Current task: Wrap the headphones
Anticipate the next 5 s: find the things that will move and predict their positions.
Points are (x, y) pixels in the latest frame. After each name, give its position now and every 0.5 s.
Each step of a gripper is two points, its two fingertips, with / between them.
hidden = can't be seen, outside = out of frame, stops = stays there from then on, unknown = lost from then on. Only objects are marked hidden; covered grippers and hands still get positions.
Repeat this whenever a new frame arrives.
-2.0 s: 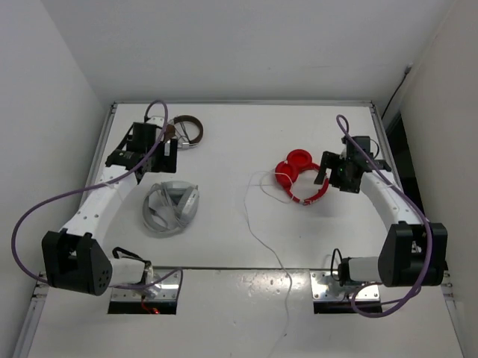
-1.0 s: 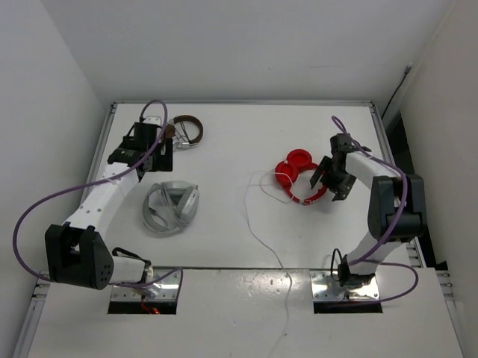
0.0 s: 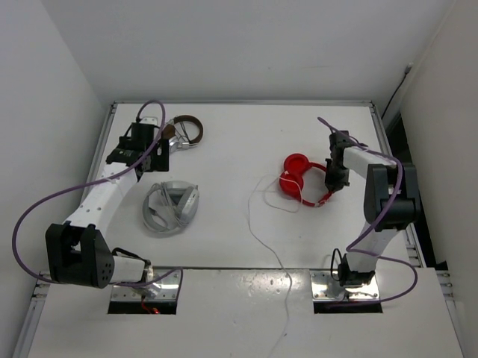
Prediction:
red headphones: (306, 180) (312, 182) (313, 182) (314, 182) (311, 181) (302, 164) (299, 161) (300, 164) (299, 161) stops
robot's left gripper: (132, 164)/(160, 165) (141, 160)/(167, 165) (143, 160)/(169, 165) (143, 159)/(169, 165) (144, 159)/(170, 165) (168, 153)/(189, 169) (220, 163)/(230, 186) (249, 193)/(254, 216) (260, 201)/(264, 216) (261, 188)/(268, 202) (251, 181)/(262, 196)
robot's right gripper: (333, 191)/(333, 192) (337, 189)/(342, 188) (333, 189)/(341, 189) (332, 190)/(343, 191) (336, 191)/(337, 191) (332, 165)/(333, 166) stops

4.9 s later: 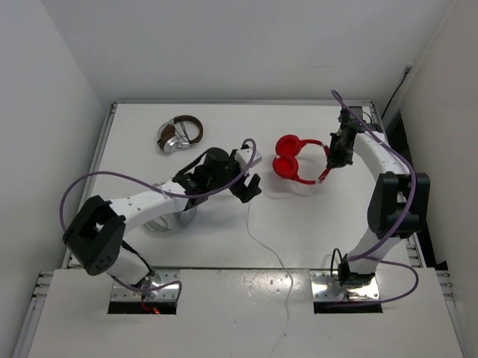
red headphones: (300, 159) (299, 159) (300, 158) (293, 161) (291, 156) (290, 163) (290, 172) (288, 177) (292, 178) (294, 162) (296, 145)
thin white headphone cable: (272, 240) (272, 240) (271, 239) (269, 233) (271, 229) (272, 215) (261, 189) (253, 178) (248, 172) (256, 185) (265, 199)
robot's left gripper: (249, 174)/(261, 191) (247, 193)/(257, 206) (254, 200)/(255, 200) (263, 183)/(263, 183) (268, 178)/(268, 178) (273, 181)/(273, 181) (260, 131)/(260, 131) (244, 119)/(244, 119) (226, 121)/(226, 121) (233, 160)/(233, 160) (258, 180)/(258, 180)
robot's right gripper: (330, 166)/(331, 167) (328, 166)/(329, 166) (329, 166)/(330, 166) (323, 162)/(323, 162) (319, 164)/(320, 164) (316, 161)/(317, 161) (321, 169)/(322, 169) (319, 172)/(320, 172) (323, 174)/(324, 174) (334, 164)/(335, 165) (325, 155)/(325, 156)

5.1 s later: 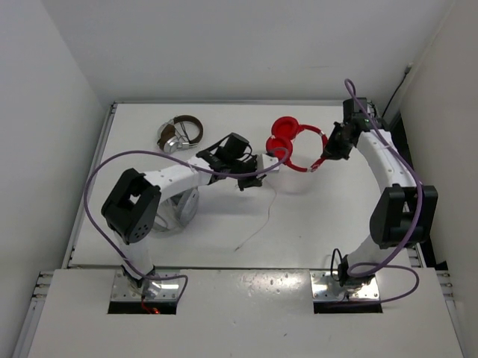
red headphones: (296, 144) (305, 146) (314, 151) (317, 149) (317, 151) (317, 152) (312, 153) (295, 157) (291, 164) (287, 174) (284, 172)
thin white headphone cable: (266, 201) (273, 202) (273, 202) (273, 202) (273, 202) (272, 203) (269, 198) (284, 170) (277, 156) (270, 145) (259, 138)
robot's left gripper: (262, 185)/(262, 185) (270, 190)/(270, 196) (263, 191)/(266, 200) (272, 205)/(277, 214) (278, 201)/(284, 209) (288, 208)/(288, 208) (274, 209)/(274, 209) (290, 183)/(290, 183) (277, 141)/(277, 141) (268, 118)/(268, 118) (236, 100)/(236, 100)
robot's right gripper: (325, 156)/(326, 156) (333, 158)/(334, 158) (343, 165)/(344, 165) (347, 164)/(348, 164) (346, 164)/(347, 165) (347, 167)/(348, 167) (341, 164)/(342, 165) (323, 161)/(324, 161) (321, 165)/(322, 165) (316, 170)/(317, 170) (316, 170)/(317, 170)

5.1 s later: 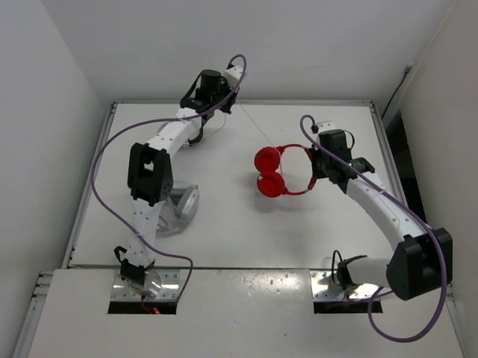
red headphones: (284, 171) (299, 171) (308, 169) (307, 175) (304, 178) (304, 178) (304, 178) (304, 177) (304, 177) (305, 176) (296, 164)
thin white headphone cable: (256, 136) (260, 159) (264, 182) (264, 184) (260, 175) (258, 170) (260, 170) (260, 170) (261, 169) (263, 169) (280, 173)
robot's left gripper: (233, 101)/(233, 101) (233, 151)/(233, 151) (271, 201)/(271, 201) (263, 203)/(265, 209) (231, 178)/(234, 190) (217, 197)/(217, 206) (209, 199)/(212, 207) (211, 202)/(216, 209) (215, 203)/(221, 208) (222, 204)/(222, 204) (255, 201)/(255, 201)
robot's right gripper: (316, 168)/(317, 168) (335, 169)/(336, 170) (335, 179)/(336, 180) (339, 185)/(340, 186) (335, 185)/(335, 185) (335, 185)/(336, 185) (335, 184)/(336, 185) (335, 184)/(336, 184) (335, 184)/(336, 184) (336, 183)/(337, 183) (326, 171)/(327, 171)

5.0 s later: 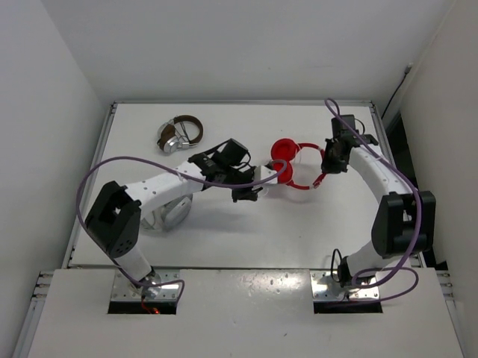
red headphones: (297, 164) (291, 163) (286, 171) (284, 175) (282, 175) (283, 180) (286, 183) (293, 192) (296, 190) stops
thin white headphone cable: (280, 173) (284, 173) (287, 169) (282, 162) (278, 163) (278, 174) (282, 180) (289, 189) (296, 183) stops
robot's left gripper: (257, 200)/(257, 200) (273, 200)/(273, 200) (288, 168)/(288, 168) (276, 125)/(276, 125) (262, 144)/(262, 144) (261, 172)/(261, 172) (271, 188)/(271, 188) (267, 195)/(269, 195) (250, 191)/(253, 191) (238, 169)/(244, 173) (210, 169)/(228, 180)
robot's right gripper: (325, 171)/(326, 171) (321, 169)/(322, 169) (316, 173)/(317, 173) (315, 176)/(316, 176) (308, 177)/(309, 177) (308, 184)/(309, 184) (313, 197)/(314, 197) (321, 205)/(322, 206) (318, 202)/(325, 206) (325, 188)/(339, 194) (333, 177)/(361, 177)

